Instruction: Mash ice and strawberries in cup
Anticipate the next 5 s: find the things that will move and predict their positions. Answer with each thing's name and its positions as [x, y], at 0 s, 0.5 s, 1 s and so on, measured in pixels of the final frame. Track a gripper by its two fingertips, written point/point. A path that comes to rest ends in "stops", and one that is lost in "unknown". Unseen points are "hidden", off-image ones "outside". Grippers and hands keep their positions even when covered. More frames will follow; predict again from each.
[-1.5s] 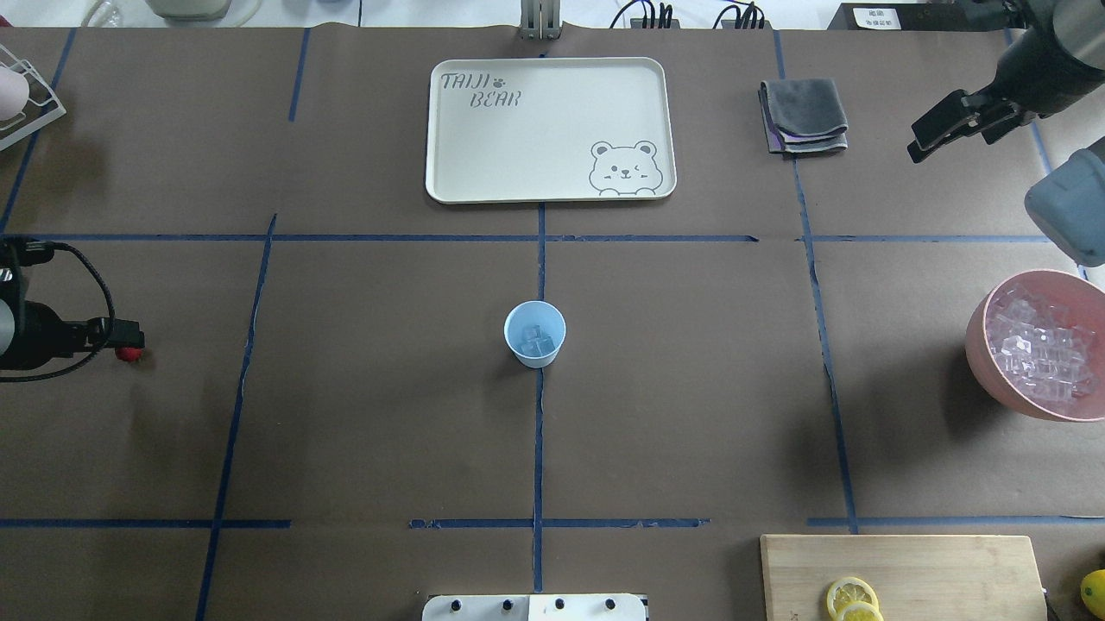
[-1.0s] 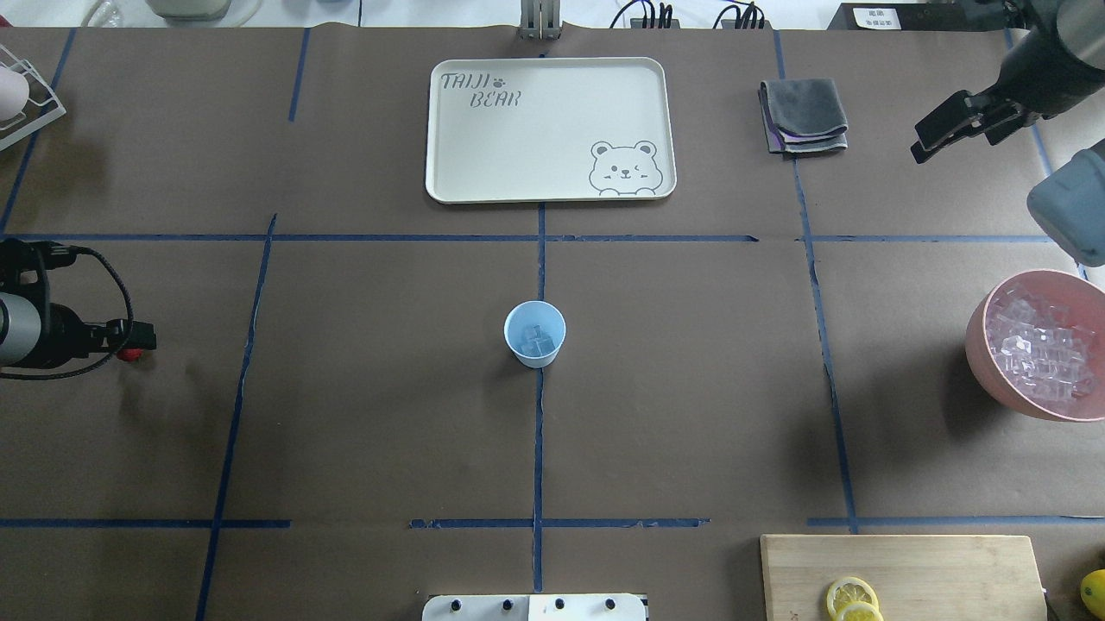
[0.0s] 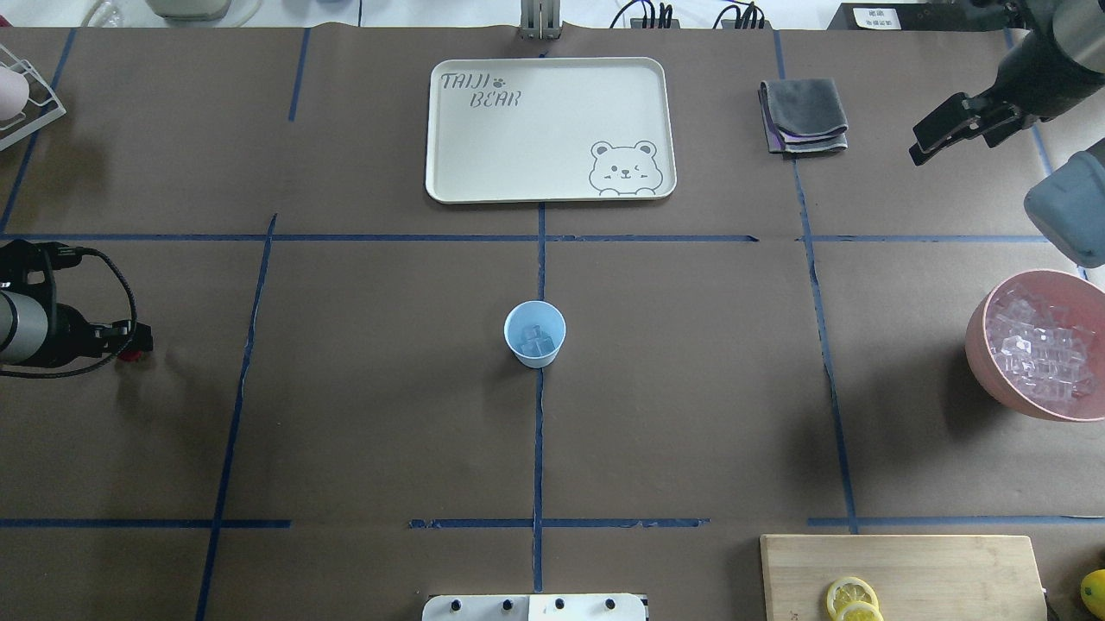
red strawberry: [130, 354] [131, 353] [132, 353] [133, 352] [157, 319] [251, 275] [406, 280] [504, 297] [524, 304] [533, 320] [534, 331]
robot's left gripper: [105, 357]/[156, 351] [112, 355]/[157, 350] [121, 352]/[158, 348] [130, 351]/[151, 349] [135, 331]/[156, 328] [235, 268]/[258, 263] [410, 289]/[431, 280] [500, 303]/[521, 293] [514, 308]/[534, 299] [522, 325]/[543, 316] [523, 331]/[548, 321]
robot's right gripper: [914, 159]/[982, 142] [915, 161]/[983, 144] [915, 160]/[982, 143] [914, 159]/[982, 142] [926, 155]/[995, 138] [1027, 159]/[1097, 140] outside outside outside stops

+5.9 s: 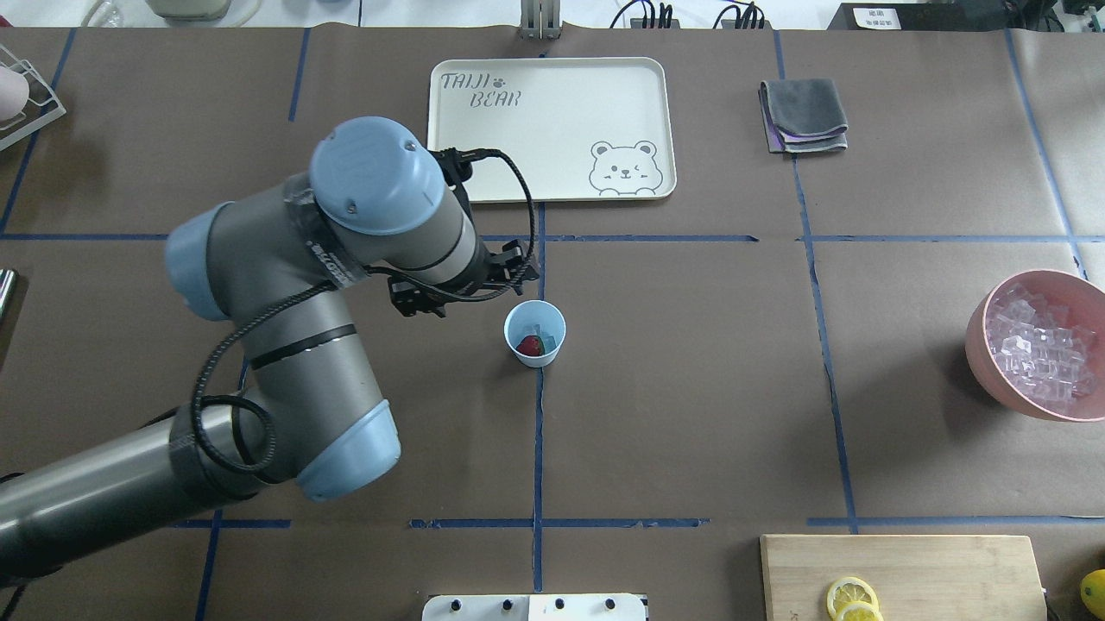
robot's left gripper: [446, 316]/[515, 297] [300, 295]/[373, 286] [129, 269]/[205, 274] outside/[53, 283] outside/[36, 296] outside/[26, 308] outside/[21, 318] outside/[26, 314] stops

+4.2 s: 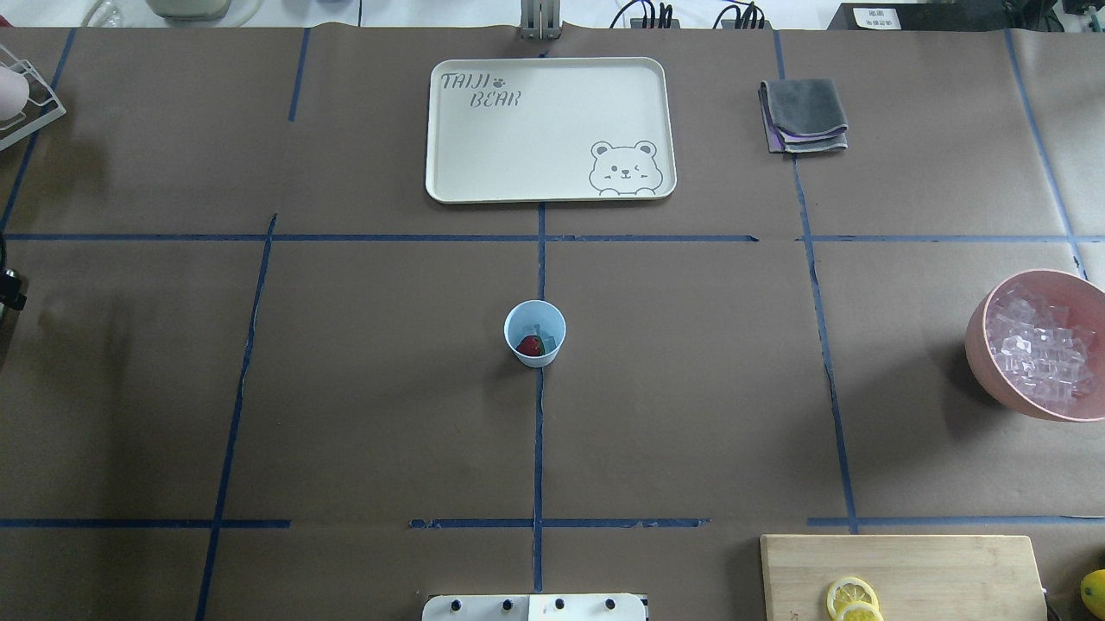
steel muddler with black tip: [0, 310] [0, 310] [0, 310] [0, 310] [0, 310] [0, 304] [0, 279] [0, 254] [2, 231] [18, 217] [90, 169]
robot's left gripper: outside/[28, 313] outside/[29, 313] outside/[34, 311] outside/[45, 315] outside/[39, 319] outside/[33, 317] outside/[30, 318] outside/[18, 318] outside/[10, 277] [29, 190]/[49, 192] [85, 104]/[104, 107]

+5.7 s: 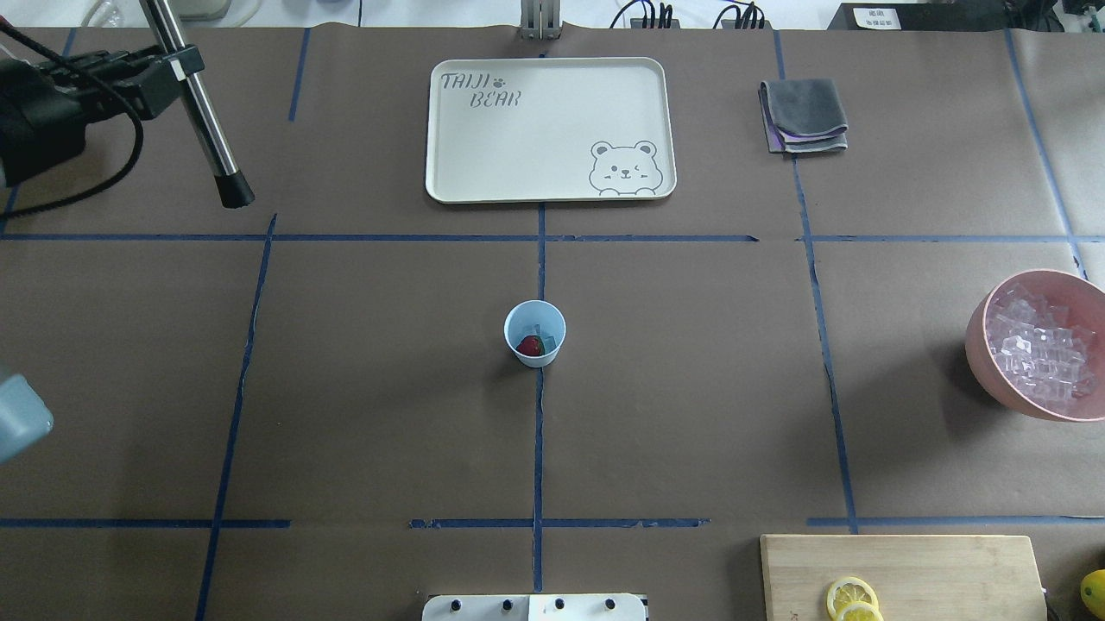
light blue cup: [535, 333] [535, 333] [535, 333] [535, 333] [535, 333] [535, 333] [535, 333] [535, 333] [535, 333] [533, 341] [528, 360]
steel muddler with black tip: [195, 97] [317, 167] [436, 236] [494, 267] [515, 266] [526, 267] [525, 274] [530, 278] [533, 282] [530, 286] [530, 276]
robot's left gripper: [185, 64]/[205, 68] [266, 127]/[290, 136] [423, 210]/[449, 221] [486, 239]/[510, 253] [506, 233]/[528, 248] [522, 240]/[542, 254] [518, 248]/[537, 260] [527, 249]/[546, 262] [528, 255]/[546, 266] [525, 260]/[543, 271] [529, 245]/[548, 256]

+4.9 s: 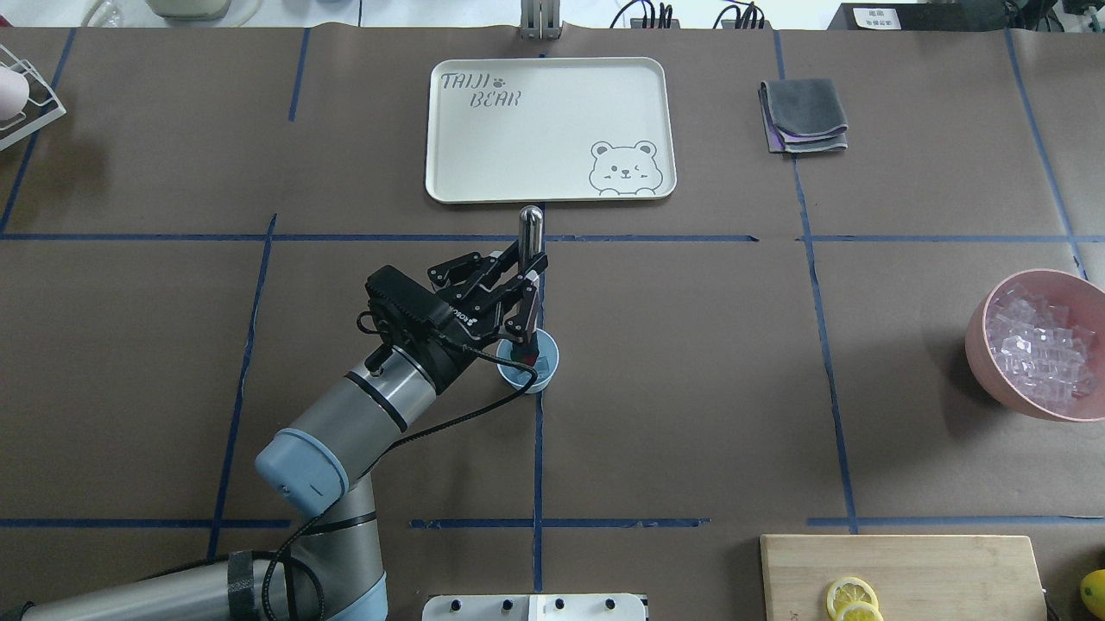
steel muddler with black tip: [528, 285] [539, 240] [475, 190] [329, 171] [149, 195] [22, 280] [0, 276] hidden [1, 303] [1, 320] [0, 322]
robot's left gripper: [528, 252]/[546, 263] [536, 208]/[557, 220] [468, 154]/[490, 161] [319, 131]/[336, 132] [158, 166]/[174, 162] [40, 251]/[57, 247] outside/[13, 296] outside outside/[19, 311] [2, 324]/[21, 324] outside/[10, 333]

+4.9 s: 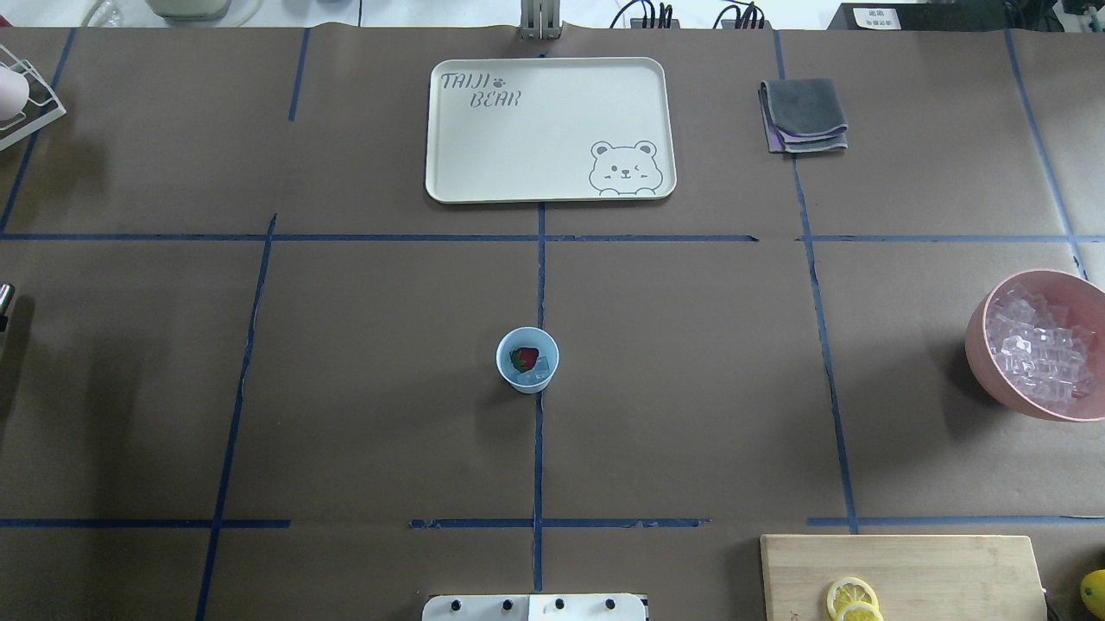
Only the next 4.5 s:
robot's left gripper: outside/[11, 333] outside/[17, 336] outside/[21, 322] outside outside outside stops

